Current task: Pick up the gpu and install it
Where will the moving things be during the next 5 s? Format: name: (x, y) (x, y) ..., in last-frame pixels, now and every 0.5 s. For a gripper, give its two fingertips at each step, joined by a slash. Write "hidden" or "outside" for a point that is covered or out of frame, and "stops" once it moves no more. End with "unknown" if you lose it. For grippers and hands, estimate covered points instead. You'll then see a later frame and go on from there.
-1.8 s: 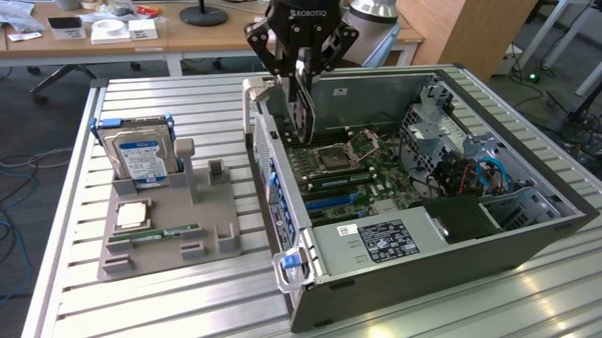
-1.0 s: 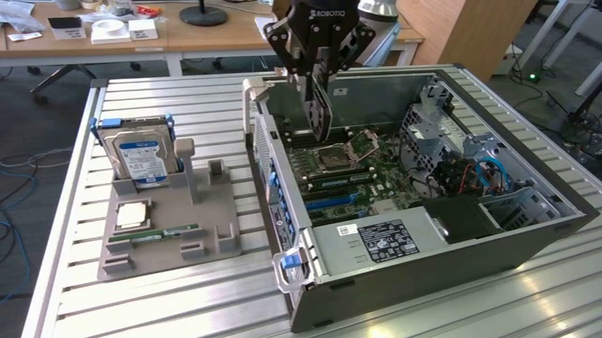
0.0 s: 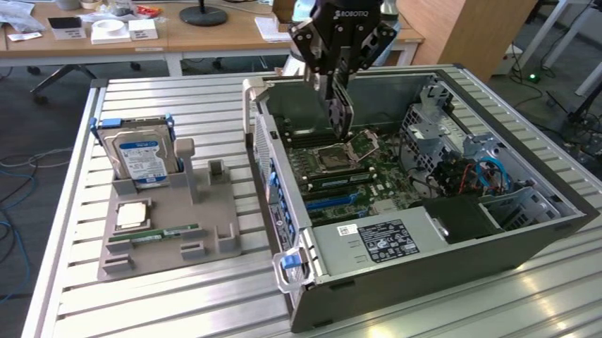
graphics card with black fan: (340, 103) (348, 102) (354, 101) (359, 101) (363, 100) (365, 100) (372, 100) (379, 99) (385, 99) (391, 98) (396, 98)
gripper: (335, 96)/(324, 96) (344, 95)/(334, 96) (352, 94)/(341, 95) (358, 94)/(348, 95) (358, 94)/(348, 95) (361, 94)/(351, 94) (369, 93)/(358, 94) (377, 92)/(367, 93) (384, 92)/(374, 93) (390, 91)/(380, 92) (397, 91)/(387, 92)

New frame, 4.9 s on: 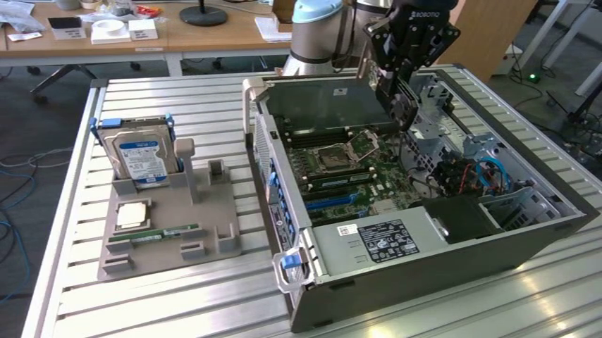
graphics card with black fan: (396, 98) (398, 97) (400, 97) (403, 97) (410, 96) (418, 95) (426, 94) (433, 93) (437, 92) (442, 91) (446, 90)
gripper: (395, 91)/(386, 92) (400, 91)/(390, 91) (400, 91)/(390, 91) (402, 90)/(393, 91) (410, 90)/(400, 91) (418, 89)/(408, 90) (427, 89)/(417, 89) (435, 88)/(426, 89) (443, 87)/(435, 88) stops

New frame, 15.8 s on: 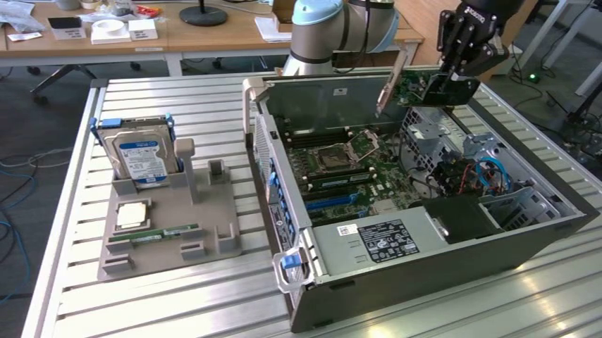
graphics card with black fan: (432, 87) (430, 88) (429, 89) (428, 90) (424, 92) (420, 94) (416, 97) (411, 100) (407, 102) (404, 104) (402, 106)
gripper: (439, 85)/(443, 91) (439, 85)/(444, 91) (439, 85)/(444, 91) (436, 86)/(441, 92) (432, 88)/(437, 94) (426, 90)/(431, 96) (421, 92)/(426, 99) (417, 95)/(422, 101) (413, 96)/(417, 103) (410, 98)/(414, 105) (408, 101)/(412, 108)

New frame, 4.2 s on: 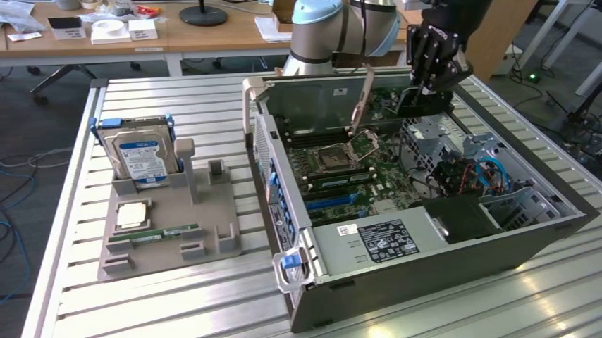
graphics card with black fan: (405, 102) (403, 105) (401, 107) (400, 109) (399, 111) (397, 113) (396, 114) stops
gripper: (411, 97)/(416, 104) (409, 99)/(413, 106) (407, 102)/(412, 109) (406, 104)/(411, 110) (405, 106)/(410, 112) (404, 108)/(408, 115) (403, 110)/(407, 117) stops

